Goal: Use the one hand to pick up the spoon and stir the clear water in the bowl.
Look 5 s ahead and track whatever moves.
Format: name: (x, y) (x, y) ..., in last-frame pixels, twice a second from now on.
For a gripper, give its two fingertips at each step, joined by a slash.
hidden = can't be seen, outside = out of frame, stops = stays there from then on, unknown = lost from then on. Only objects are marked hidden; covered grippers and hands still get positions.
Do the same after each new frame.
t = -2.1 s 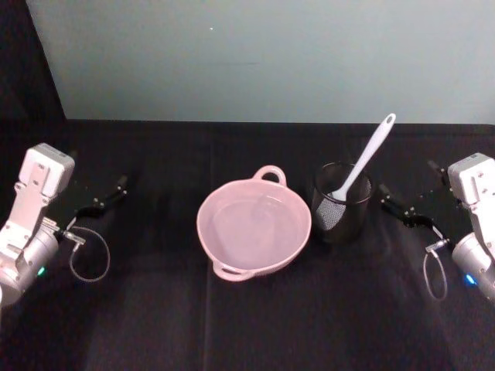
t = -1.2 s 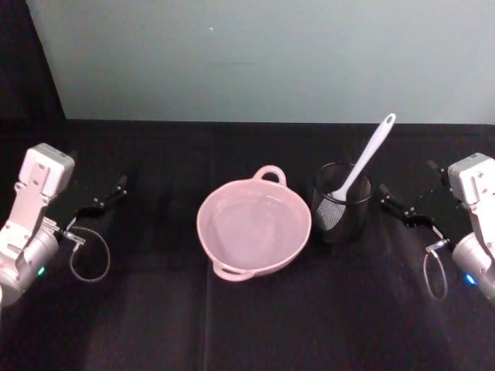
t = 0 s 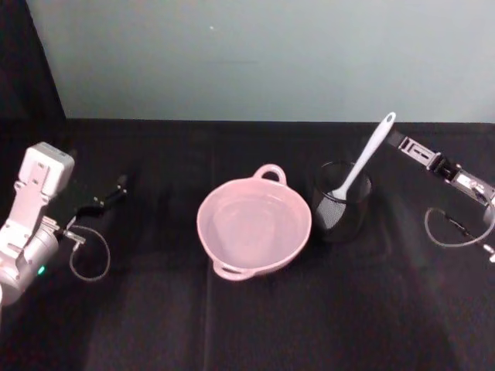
white spatula spoon: (354, 174) (354, 174) (354, 174) (355, 173) (356, 171) (358, 155) (362, 118) (339, 98) (280, 131) (267, 168) (242, 180)
robot's right gripper: (390, 140)/(413, 153) (366, 131)/(391, 140) (364, 130)/(389, 138) (370, 132)/(383, 136) (377, 135)/(380, 136) (386, 120)/(390, 119) (393, 81)/(398, 77) (345, 48)/(349, 44) (284, 93)/(288, 89) (271, 144)/(275, 139) (239, 165)/(243, 160)

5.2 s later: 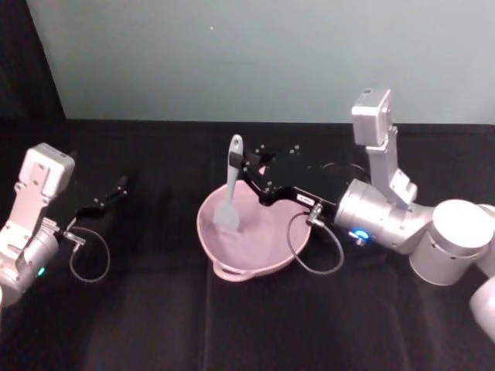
white spatula spoon: (231, 185) (261, 163) (267, 190) (268, 176) (270, 162) (256, 202) (258, 182) (261, 180) (253, 205) (233, 195) (244, 200)
robot's right gripper: (232, 158)/(236, 153) (259, 137)/(264, 132) (266, 164)/(270, 159) (234, 157)/(239, 152) (270, 138)/(275, 133) (256, 175)/(260, 170) (231, 161)/(235, 156) (276, 145)/(281, 141) (254, 180)/(259, 175) (238, 156)/(243, 151) (281, 146)/(286, 141)

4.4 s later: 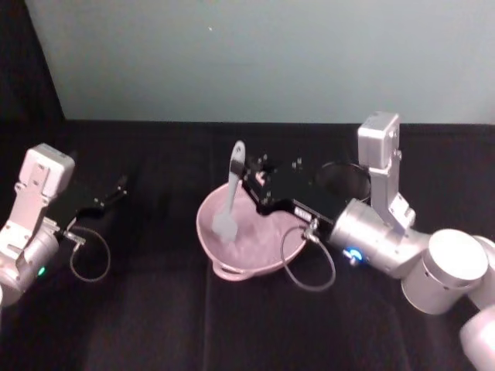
white spatula spoon: (231, 194) (242, 199) (252, 205) (241, 185) (275, 165) (281, 163) (277, 165) (273, 167) (270, 169) (268, 170) (266, 172)
robot's right gripper: (234, 165)/(238, 160) (276, 142)/(280, 138) (268, 174)/(273, 169) (236, 162)/(241, 157) (276, 130)/(281, 126) (279, 171)/(283, 166) (234, 174)/(239, 169) (266, 142)/(271, 138) (272, 175)/(277, 170) (232, 168)/(237, 163) (272, 147)/(277, 143)

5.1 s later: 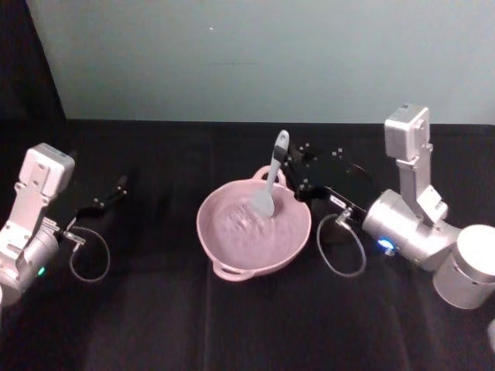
white spatula spoon: (271, 176) (247, 191) (234, 194) (263, 181) (254, 198) (252, 198) (273, 179) (288, 165) (322, 137) (361, 117) (367, 132)
robot's right gripper: (277, 153)/(282, 148) (248, 183)/(252, 178) (232, 162)/(236, 158) (267, 144)/(272, 140) (257, 180)/(262, 176) (235, 157)/(240, 153) (276, 141)/(281, 137) (298, 131)/(303, 128) (340, 85)/(345, 83) (396, 69)/(401, 68) (384, 94)/(389, 94)

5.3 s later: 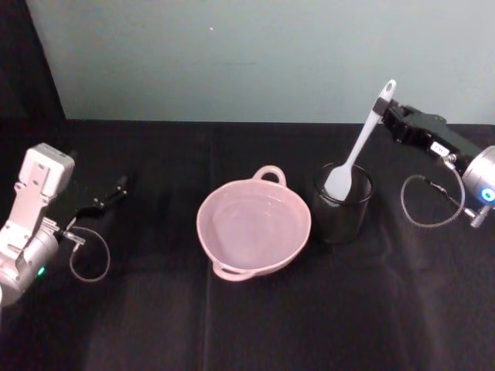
white spatula spoon: (359, 145) (354, 162) (356, 169) (354, 175) (354, 177) (356, 177) (358, 178) stops
robot's right gripper: (377, 107)/(381, 106) (373, 122)/(378, 122) (374, 130)/(379, 130) (370, 137)/(374, 137) (368, 138)/(375, 137) (359, 137)/(380, 135) (355, 138)/(386, 135) (358, 150)/(396, 132) (364, 157)/(405, 130) (382, 162)/(425, 136) (442, 155)/(493, 137)

